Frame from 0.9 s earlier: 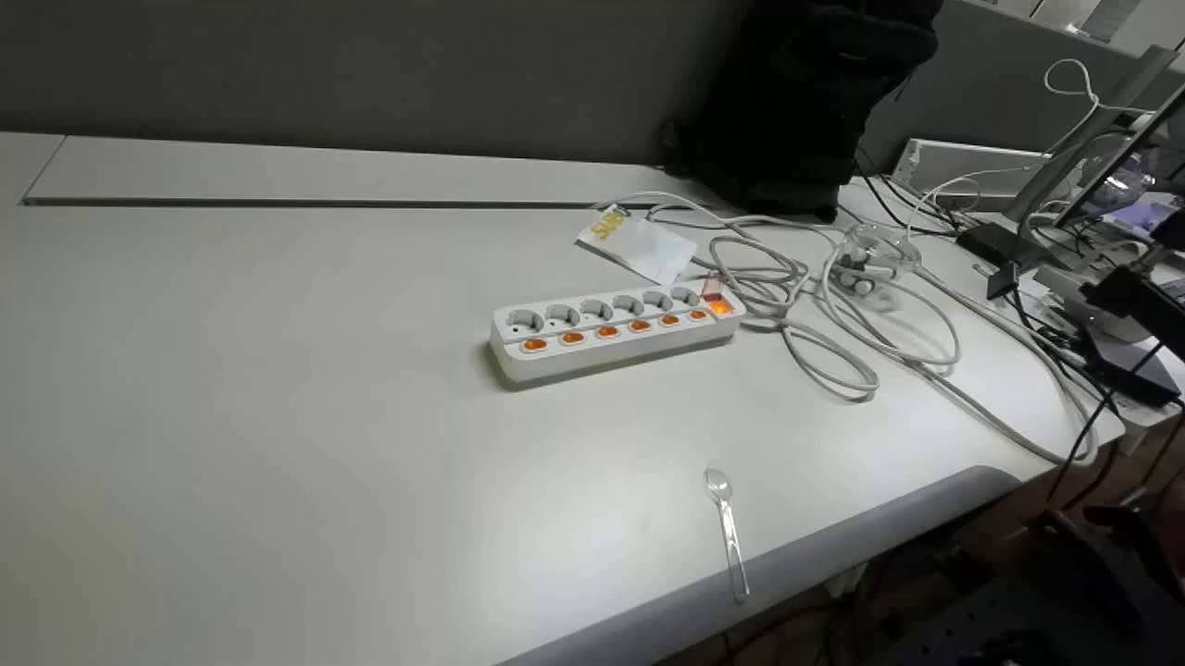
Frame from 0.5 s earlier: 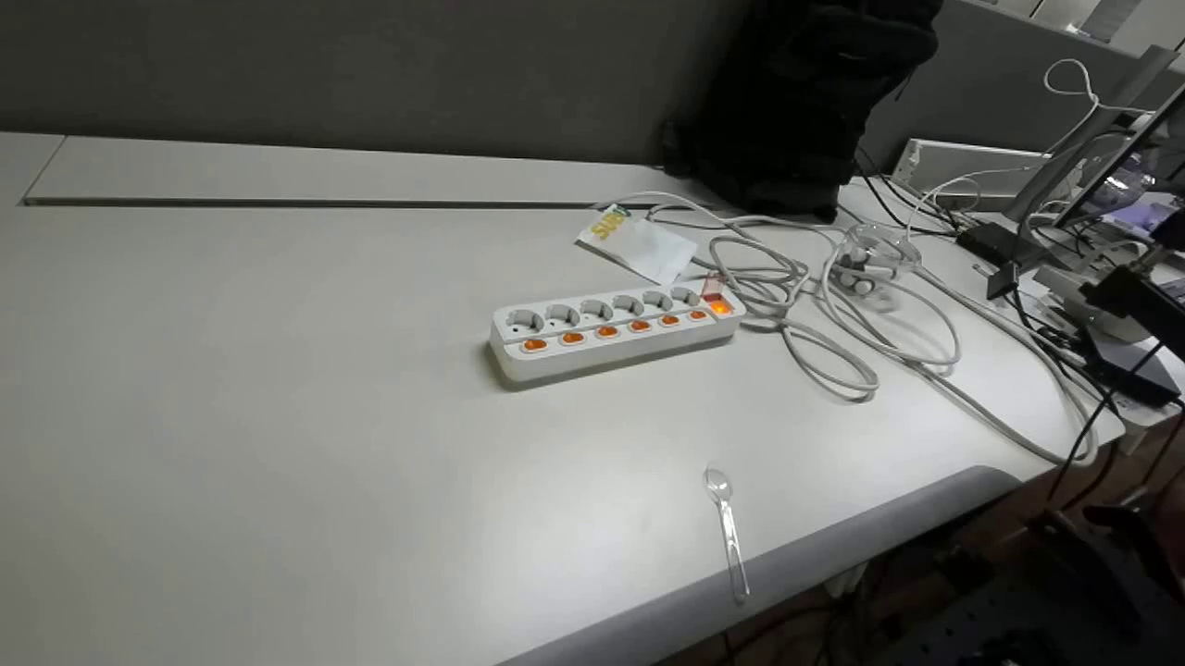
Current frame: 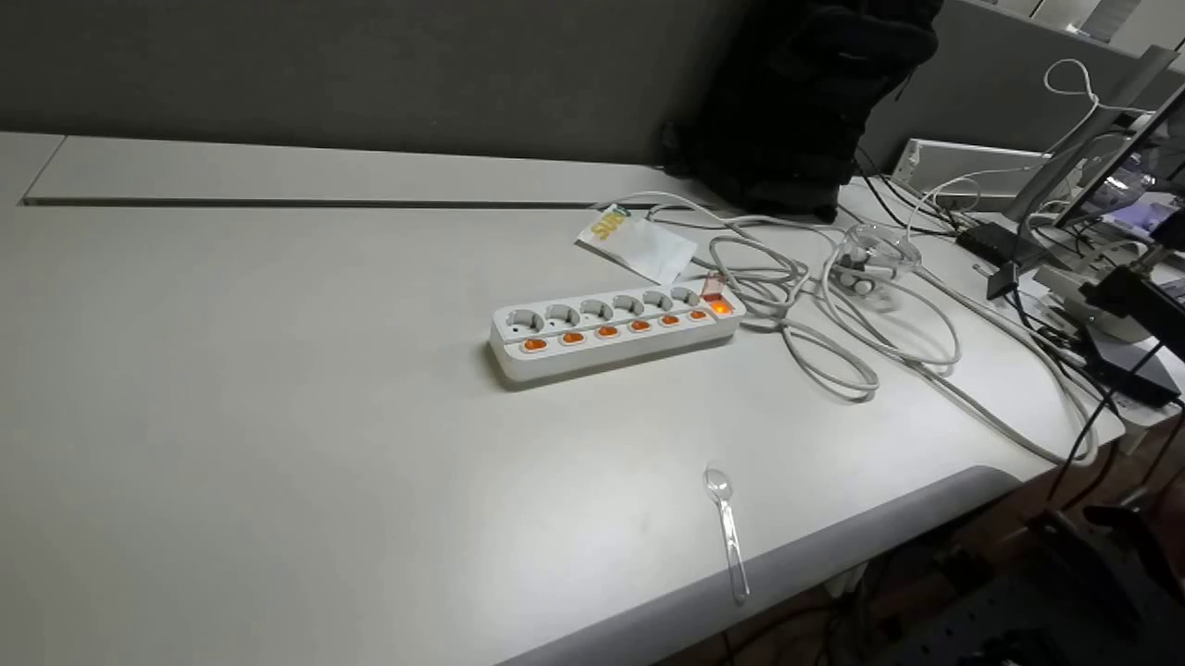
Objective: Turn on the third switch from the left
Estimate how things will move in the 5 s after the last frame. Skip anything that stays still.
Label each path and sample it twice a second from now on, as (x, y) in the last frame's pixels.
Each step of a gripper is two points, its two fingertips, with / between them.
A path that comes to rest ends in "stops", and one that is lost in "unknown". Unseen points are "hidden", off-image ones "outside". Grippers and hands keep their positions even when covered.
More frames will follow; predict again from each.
black robot gripper: outside outside (737, 41)/(815, 41) (712, 130)/(764, 134) (702, 188)/(726, 195) (668, 247)/(675, 249) (654, 258)/(661, 260) (631, 270)/(639, 272) (613, 296)/(620, 298) (607, 316)/(614, 318) (606, 328)/(613, 330)

